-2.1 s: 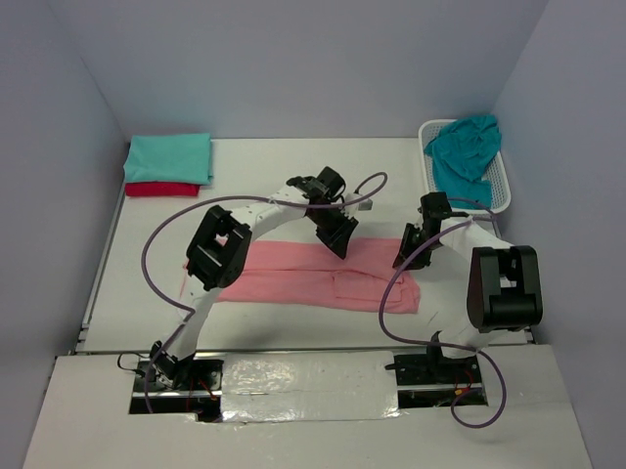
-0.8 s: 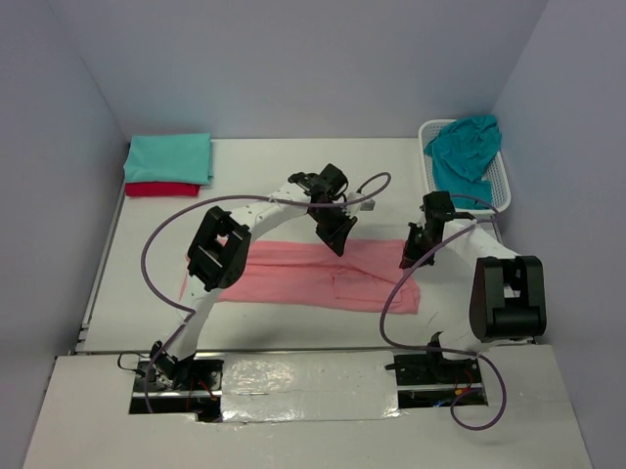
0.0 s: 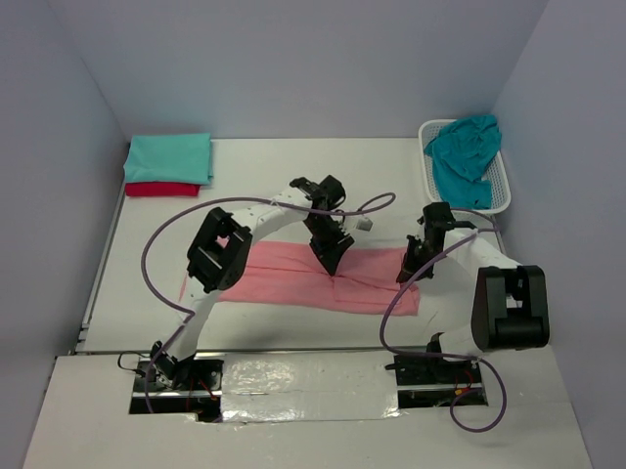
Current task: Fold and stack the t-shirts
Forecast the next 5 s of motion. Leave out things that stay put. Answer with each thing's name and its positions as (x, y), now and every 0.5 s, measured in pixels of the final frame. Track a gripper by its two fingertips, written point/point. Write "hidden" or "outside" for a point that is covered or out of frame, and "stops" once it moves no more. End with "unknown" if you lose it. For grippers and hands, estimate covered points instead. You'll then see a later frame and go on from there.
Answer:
pink t-shirt: (303, 277) (303, 277) (303, 277) (303, 277) (303, 277) (303, 277) (303, 277) (303, 277) (302, 271) (302, 258) (303, 259)
robot's left gripper: (330, 267)/(333, 274) (195, 205)/(202, 208) (179, 248)/(190, 249) (190, 248)/(199, 248) (195, 248)/(195, 248) (190, 249)/(199, 251) (188, 251)/(198, 253) (192, 254)/(200, 255) (199, 255)/(199, 255) (194, 199)/(194, 199) (199, 232)/(199, 232)
robot's right gripper: (398, 280)/(398, 280) (398, 275)/(398, 275) (398, 276)/(398, 276) (399, 276)/(399, 276) (399, 276)/(399, 276) (399, 276)/(399, 276) (399, 276)/(399, 276) (399, 276)/(399, 276) (399, 276)/(399, 276) (398, 193)/(398, 193) (399, 240)/(399, 240)

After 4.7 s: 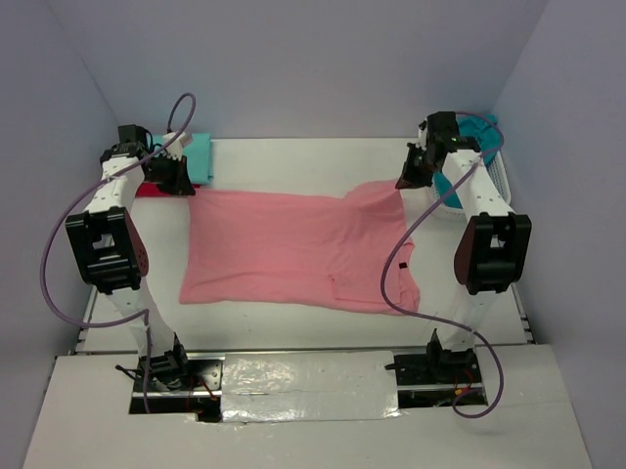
pink t-shirt: (302, 248) (304, 265) (304, 274) stops
robot's left gripper: (195, 192)/(195, 192) (196, 252)/(196, 252) (186, 251)/(186, 251) (187, 260)/(188, 261) (163, 251)/(169, 256) (203, 247)/(205, 248) (207, 262)/(210, 264) (208, 264)/(210, 265) (229, 250)/(231, 252) (294, 258)/(295, 261) (333, 251)/(336, 256)
robot's right gripper: (398, 187)/(398, 187) (400, 267)/(400, 267) (405, 271)/(405, 271) (403, 278)/(405, 279) (396, 242)/(400, 243) (308, 237)/(308, 237) (296, 262)/(296, 262) (298, 272)/(298, 272) (305, 283)/(305, 283) (362, 243)/(364, 244) (395, 265)/(405, 273)

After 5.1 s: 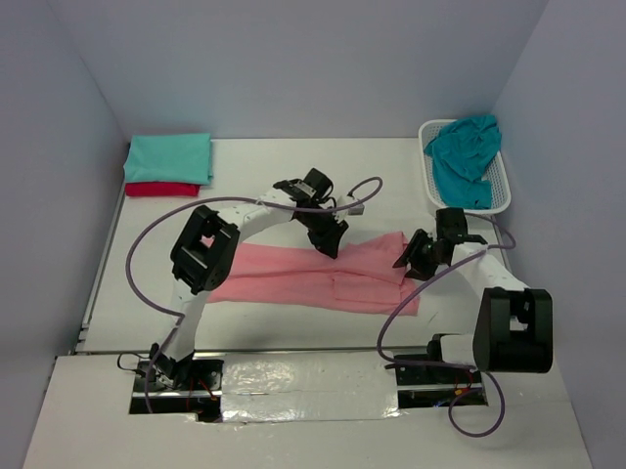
pink t-shirt: (304, 275) (304, 275) (304, 275) (304, 275) (304, 275) (304, 275) (304, 275) (304, 274) (304, 272) (305, 260) (303, 267)
robot's left gripper: (335, 253)/(337, 258) (336, 252)/(339, 257) (220, 232)/(224, 239) (179, 268)/(184, 277) (181, 261)/(185, 273) (188, 264)/(188, 279) (189, 268)/(189, 277) (188, 264)/(188, 264) (194, 239)/(194, 239) (196, 217)/(196, 217) (190, 242)/(190, 242)
robot's right gripper: (394, 266)/(405, 274) (398, 264)/(412, 273) (399, 255)/(410, 261) (399, 255)/(402, 256) (400, 255)/(402, 256) (400, 255)/(401, 256) (401, 256)/(401, 256) (405, 257)/(405, 257) (409, 225)/(409, 225) (408, 191)/(408, 191) (404, 243)/(404, 243)

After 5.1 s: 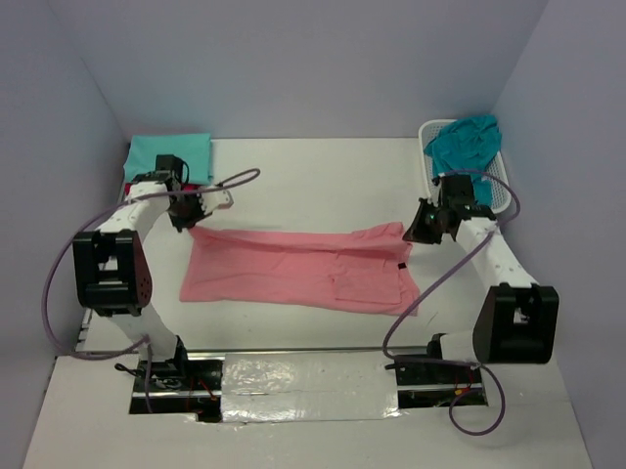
pink t-shirt: (303, 269) (303, 251) (303, 263) (304, 267) stops
robot's left gripper: (193, 227)/(193, 227) (199, 193)/(199, 193) (194, 236)/(194, 236) (191, 249)/(191, 249) (187, 243)/(187, 243) (182, 257)/(184, 264) (172, 182)/(189, 207) (281, 95)/(293, 108) (355, 241)/(358, 245) (354, 244)/(360, 250) (350, 245)/(358, 254)
robot's right gripper: (405, 237)/(405, 237) (404, 191)/(404, 191) (399, 245)/(399, 245) (401, 259)/(401, 259) (405, 262)/(405, 262) (400, 277)/(400, 277) stops

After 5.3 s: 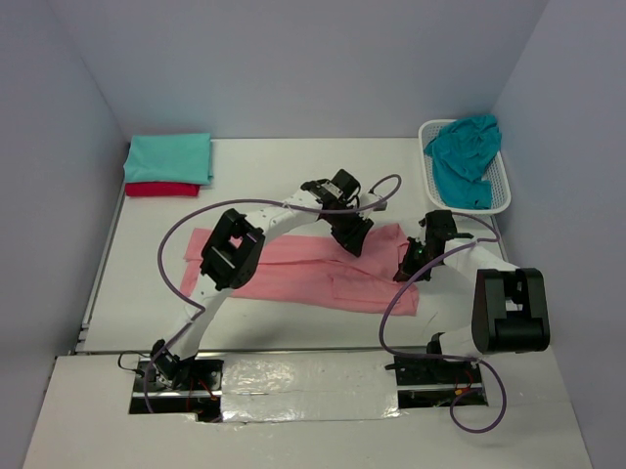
robot's left gripper: (355, 250)/(360, 256) (356, 253)/(362, 260) (358, 249)/(360, 253) (355, 252)/(359, 258) (358, 254)/(358, 254) (356, 253)/(356, 253) (351, 240)/(351, 240) (344, 260)/(344, 260) (336, 250)/(336, 250) (339, 240)/(339, 240) (324, 228)/(341, 238)
robot's right gripper: (396, 278)/(396, 278) (396, 278)/(396, 278) (396, 278)/(396, 278) (396, 279)/(396, 279) (396, 279)/(396, 279) (399, 273)/(399, 273) (399, 272)/(399, 272) (394, 288)/(394, 288) (393, 245)/(393, 245) (395, 243)/(395, 243) (389, 237)/(413, 244)

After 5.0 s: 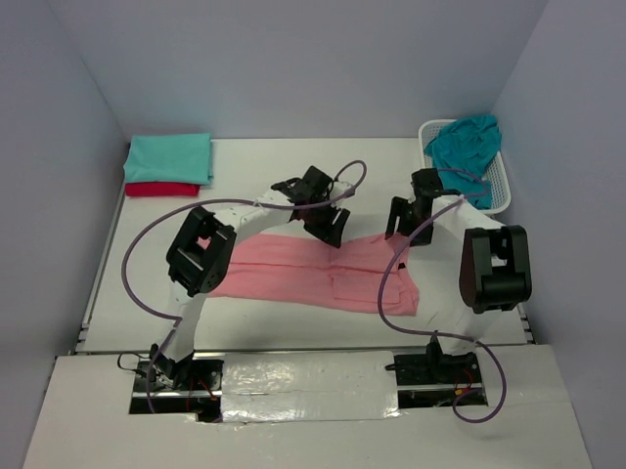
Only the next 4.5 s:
pink t-shirt: (304, 271) (304, 271) (304, 271) (299, 265) (290, 243) (290, 227) (294, 223) stops
robot's left gripper: (325, 237)/(339, 245) (251, 182)/(269, 192) (182, 229)/(204, 234) (189, 231)/(202, 234) (166, 227)/(183, 230) (171, 224)/(188, 229) (174, 222)/(193, 227) (123, 190)/(154, 194) (129, 221)/(159, 225) (132, 224)/(162, 229)
robot's right gripper: (387, 237)/(410, 244) (403, 261)/(427, 278) (396, 291)/(414, 310) (401, 296)/(401, 296) (383, 208)/(383, 208) (378, 171)/(388, 177) (371, 136)/(394, 149) (287, 216)/(312, 219) (243, 297)/(264, 302) (236, 299)/(252, 307)

